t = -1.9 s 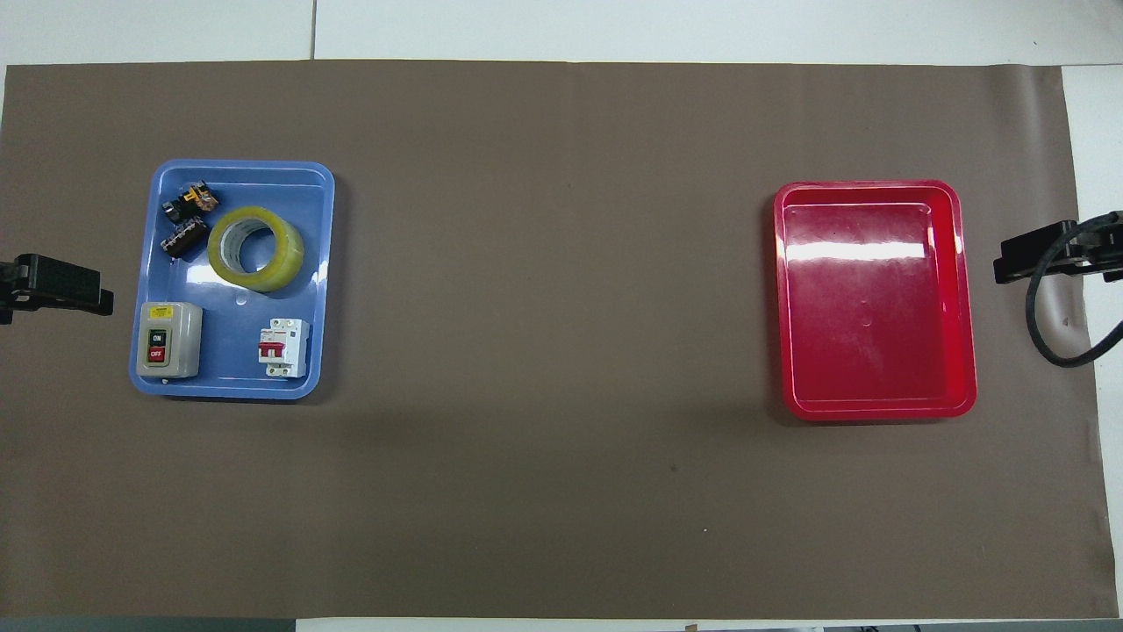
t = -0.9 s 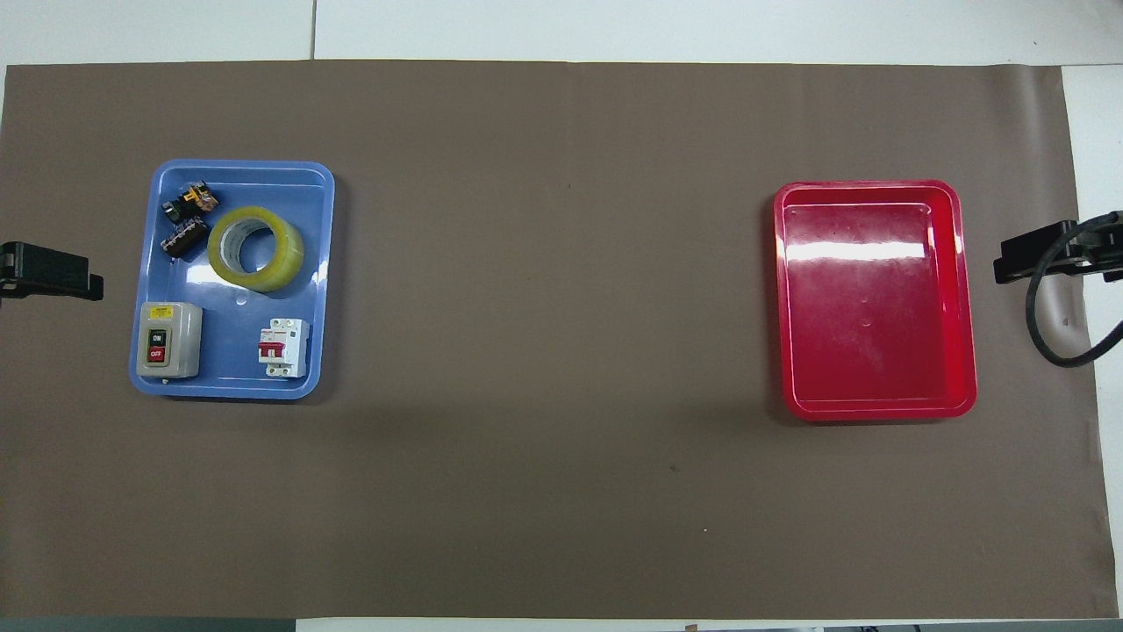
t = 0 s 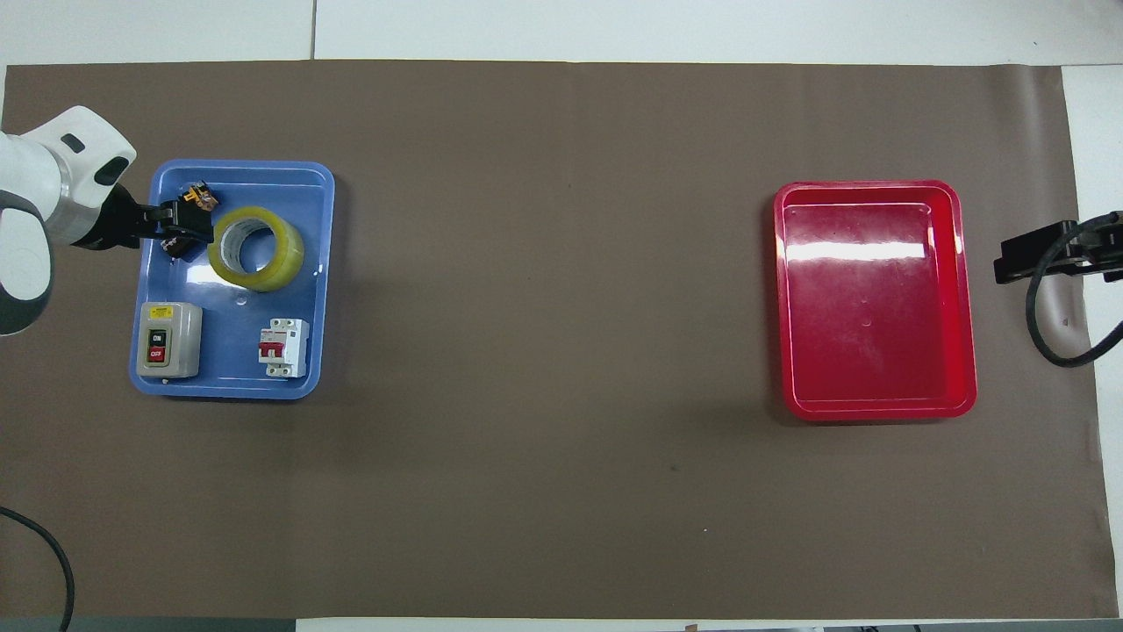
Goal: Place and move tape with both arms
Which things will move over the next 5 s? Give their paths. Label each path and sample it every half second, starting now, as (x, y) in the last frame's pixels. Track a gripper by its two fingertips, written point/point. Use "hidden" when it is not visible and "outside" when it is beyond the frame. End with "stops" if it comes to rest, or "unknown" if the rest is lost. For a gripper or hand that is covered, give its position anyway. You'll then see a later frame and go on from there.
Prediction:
yellow tape roll: (256, 249) (256, 249) (256, 249) (249, 252) (271, 253) (392, 269) (489, 288) (535, 298) (556, 297) stops
robot's left gripper: (203, 231)/(133, 237) (232, 251)/(169, 256) (240, 257)/(189, 261) (223, 252)/(210, 254) (210, 256)/(194, 258) (357, 271)/(341, 274) (483, 296)/(468, 300) (510, 302)/(497, 306) (529, 300)/(513, 305) (502, 253)/(439, 278) (334, 245)/(258, 266)
robot's right gripper: (1108, 268)/(1004, 270) (1108, 268)/(1004, 270) (1108, 268)/(1004, 270) (1108, 268)/(1004, 270) (1108, 268)/(1004, 270) (1108, 268)/(1004, 270) (1108, 268)/(1004, 270) (1108, 268)/(1004, 270) (1108, 268)/(1004, 270) (1108, 268)/(1004, 270) (1065, 262)/(965, 270)

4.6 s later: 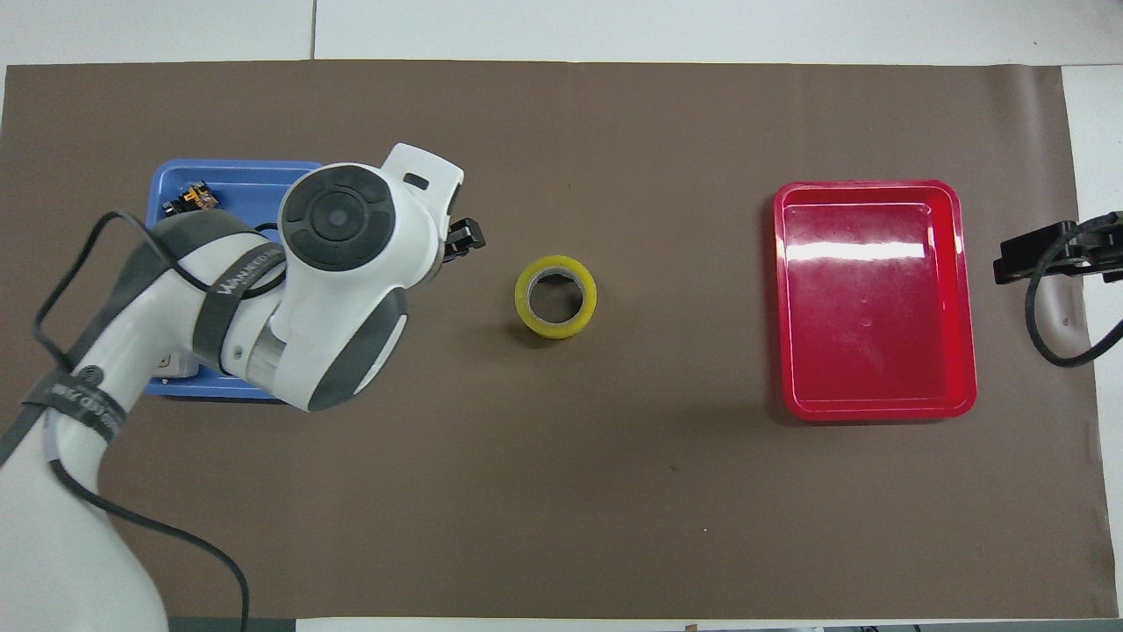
yellow tape roll: (556, 297) (556, 297) (556, 297) (556, 297) (556, 297) (556, 297) (555, 293) (564, 286) (657, 247) (824, 239) (878, 269)
robot's left gripper: (462, 246)/(395, 273) (293, 250)/(215, 268) (165, 267)/(81, 281) (100, 261)/(11, 278) (91, 267)/(3, 285) (122, 267)/(34, 281) (128, 271)/(38, 282) (125, 277)/(34, 285) (82, 279)/outside stops
robot's right gripper: (1107, 268)/(1004, 271) (1017, 256)/(920, 269) (776, 248)/(698, 264) (647, 275)/(581, 289) (621, 280)/(563, 294) (622, 284)/(567, 297) (600, 285)/(582, 290) (597, 280)/(583, 284) (685, 235)/(671, 239) (887, 212)/(872, 219) (933, 257)/(920, 263)

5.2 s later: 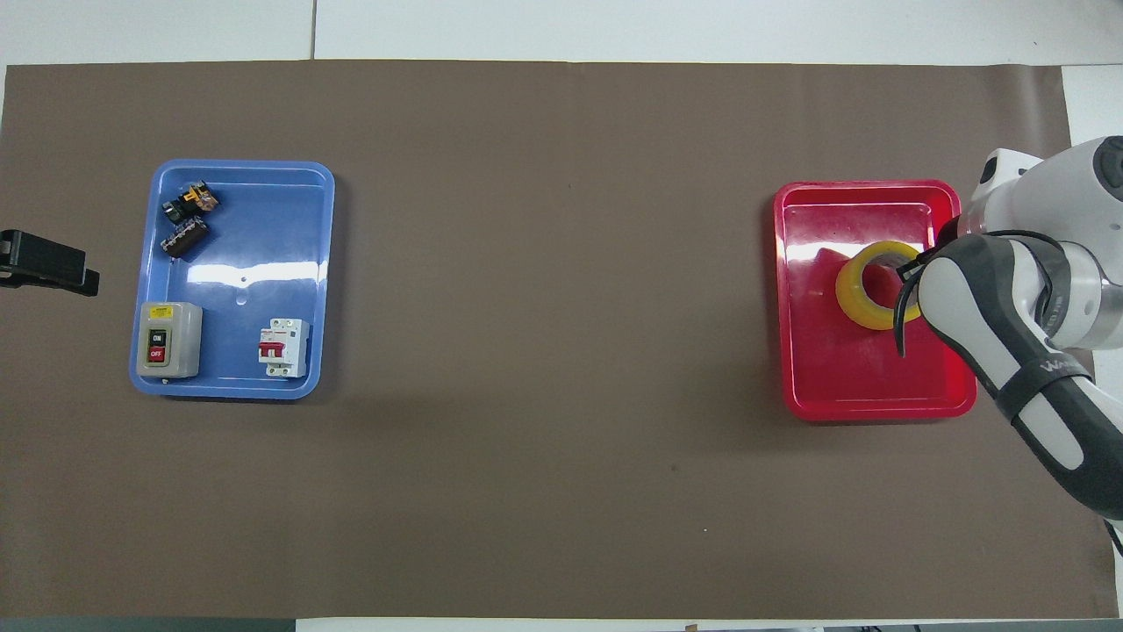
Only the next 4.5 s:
robot's right gripper: (920, 267)/(907, 273) (909, 278)/(897, 284) (940, 244)/(885, 261) (1024, 223)/(939, 226) outside/(1026, 250) outside/(1019, 267) (1113, 280)/(1008, 268) (1110, 279)/(1005, 269) (1103, 281)/(996, 275) (1103, 279)/(996, 275)

